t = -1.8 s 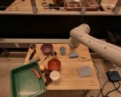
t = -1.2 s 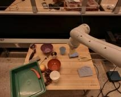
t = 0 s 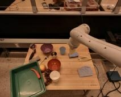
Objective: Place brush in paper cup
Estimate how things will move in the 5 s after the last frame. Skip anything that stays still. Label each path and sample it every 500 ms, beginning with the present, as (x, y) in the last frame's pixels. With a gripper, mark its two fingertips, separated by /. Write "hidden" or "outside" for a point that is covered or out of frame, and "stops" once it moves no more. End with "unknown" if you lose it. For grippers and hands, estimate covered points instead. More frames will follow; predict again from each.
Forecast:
robot's right gripper: (70, 54)/(68, 44) (70, 53)/(67, 43) (62, 47)/(54, 39) (53, 44)/(43, 39) (50, 42)/(39, 38) (44, 41)/(33, 41) (44, 40)/(33, 41) (36, 41)/(26, 43) (35, 44)/(25, 46) (35, 47)/(25, 49) (35, 49)/(25, 51)

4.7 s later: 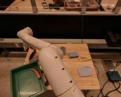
black-handled brush: (33, 52) (33, 52) (33, 52) (33, 52) (33, 52) (32, 52) (31, 52) (31, 50) (32, 46) (34, 40) (37, 41)
robot's right gripper: (34, 48)/(25, 50) (35, 50)/(25, 52) (36, 51)/(27, 53) (37, 52)/(28, 53) (35, 53)/(29, 54) (32, 53)/(32, 53) (32, 53)/(31, 53) (33, 52)/(32, 52) (34, 44)/(33, 44) (36, 36)/(36, 36) (41, 37)/(40, 37)

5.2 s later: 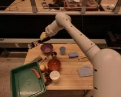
black-handled brush: (39, 43) (45, 47) (51, 51) (57, 55) (61, 57) (61, 59) (60, 63) (59, 66) (59, 66) (59, 67) (59, 68)
robot's right gripper: (43, 40)/(42, 40) (49, 43)/(49, 44) (56, 48)/(56, 49) (61, 51)/(60, 51) (64, 53)/(63, 53) (63, 54)/(63, 55) (61, 59)/(61, 60) (61, 61)/(61, 62) (61, 61)/(61, 61) (62, 60)/(62, 61) (60, 63)/(60, 64)

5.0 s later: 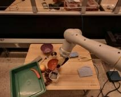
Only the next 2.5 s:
black-handled brush: (59, 68) (59, 69) (59, 69) (59, 70) (62, 69) (65, 68)
white paper cup: (54, 76) (55, 76) (55, 76) (55, 76) (56, 76) (57, 75)
robot's right gripper: (60, 63)/(60, 64) (60, 65)/(59, 66) (61, 65)/(60, 66) (62, 62)/(59, 69) (63, 60)/(59, 71) (63, 60)/(59, 71)

